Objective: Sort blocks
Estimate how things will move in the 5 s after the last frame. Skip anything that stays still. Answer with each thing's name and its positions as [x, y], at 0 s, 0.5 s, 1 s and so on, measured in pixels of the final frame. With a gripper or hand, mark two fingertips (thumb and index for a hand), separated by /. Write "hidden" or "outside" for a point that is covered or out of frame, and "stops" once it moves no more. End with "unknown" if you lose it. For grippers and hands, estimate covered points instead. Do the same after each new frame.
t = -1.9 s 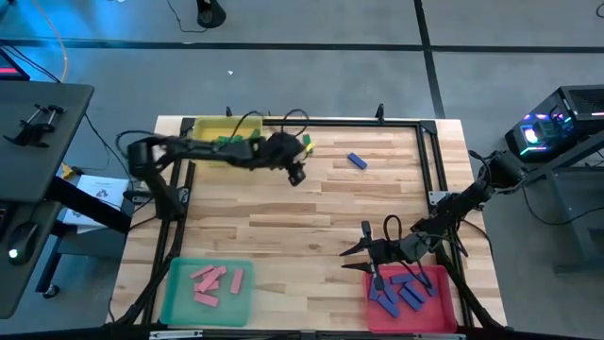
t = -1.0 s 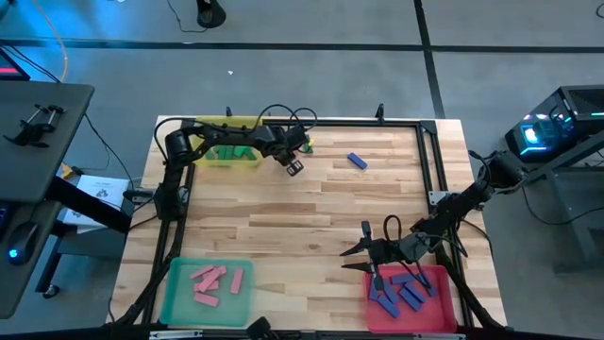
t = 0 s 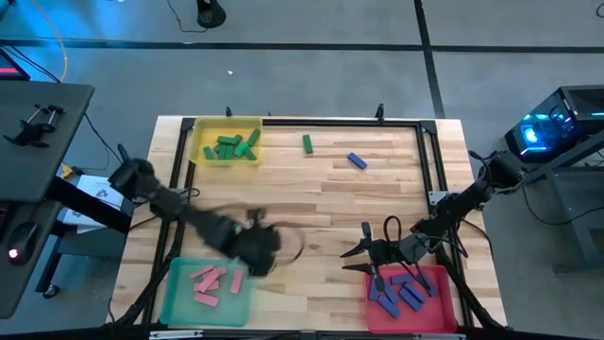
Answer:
robot's left gripper: [276, 235]/[276, 238] [212, 284]/[213, 286] [203, 303]/[205, 305] [205, 302]/[208, 305] [200, 298]/[207, 309] [266, 250]/[268, 266] [302, 157]/[313, 168] [309, 136]/[320, 142] [302, 142]/[312, 145] [302, 143]/[312, 146] [311, 139]/[318, 143]

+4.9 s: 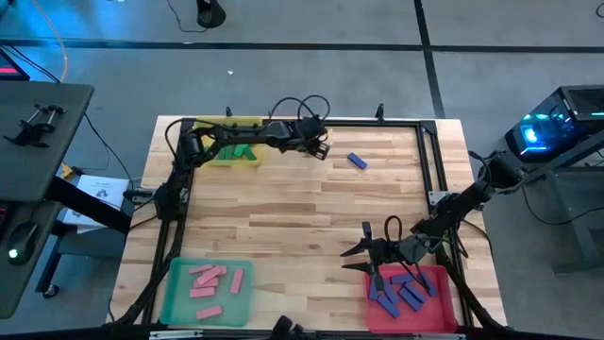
robot's left gripper: [306, 141]/[315, 145] [311, 145]/[312, 146] [305, 146]/[305, 146] [305, 146]/[305, 146] [307, 146]/[307, 146] [297, 148]/[297, 148] [298, 140]/[298, 141] [298, 136]/[307, 142] [308, 137]/[317, 144] [306, 141]/[315, 146] [308, 144]/[313, 148]

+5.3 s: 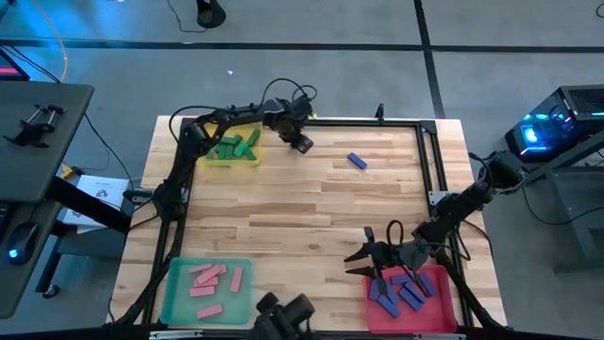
blue block: [357, 161] [357, 161] [357, 161] [357, 161] [357, 161] [357, 161] [357, 161] [357, 161] [357, 161] [348, 183] [371, 259]
robot's left gripper: [295, 143]/[298, 146] [286, 150]/[287, 151] [251, 132]/[252, 134] [224, 149]/[225, 151] [230, 156]/[236, 160] [226, 151]/[234, 156] [249, 159]/[255, 168] [272, 193]/[277, 205] [280, 215]/[285, 227] [276, 230]/[283, 241] [277, 229]/[284, 241]
robot's right gripper: [345, 271]/[344, 263] [345, 270]/[344, 262] [346, 270]/[344, 261] [345, 265]/[344, 257] [340, 256]/[339, 248] [332, 218]/[334, 211] [351, 173]/[358, 165] [360, 168]/[369, 160] [360, 169]/[364, 165] [351, 182]/[353, 179] [373, 258]/[373, 253]

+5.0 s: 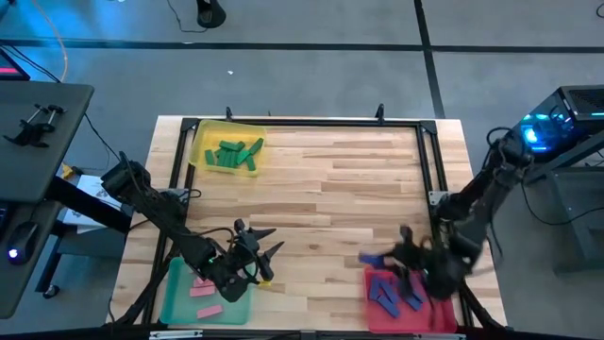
blue block: [371, 259] [404, 300] [404, 289] stops
robot's left gripper: [277, 229]/[284, 241] [277, 228]/[284, 239] [291, 229]/[297, 240] [310, 224]/[312, 238] [271, 185]/[272, 192] [253, 177]/[253, 181] [248, 189]/[247, 194] [242, 202]/[241, 203] stops
robot's right gripper: [373, 258]/[373, 253] [411, 311]/[411, 306] [402, 293]/[408, 277] [360, 269]/[357, 255] [368, 232]/[365, 223] [380, 216]/[376, 208] [383, 217]/[378, 209] [378, 208]/[375, 199] [374, 200]/[374, 192] stops

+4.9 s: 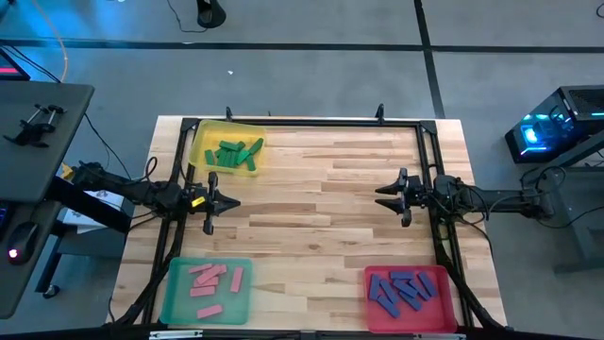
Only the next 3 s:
human hand: outside outside outside outside outside [0, 251]/[4, 238] [1, 237]/[19, 226]

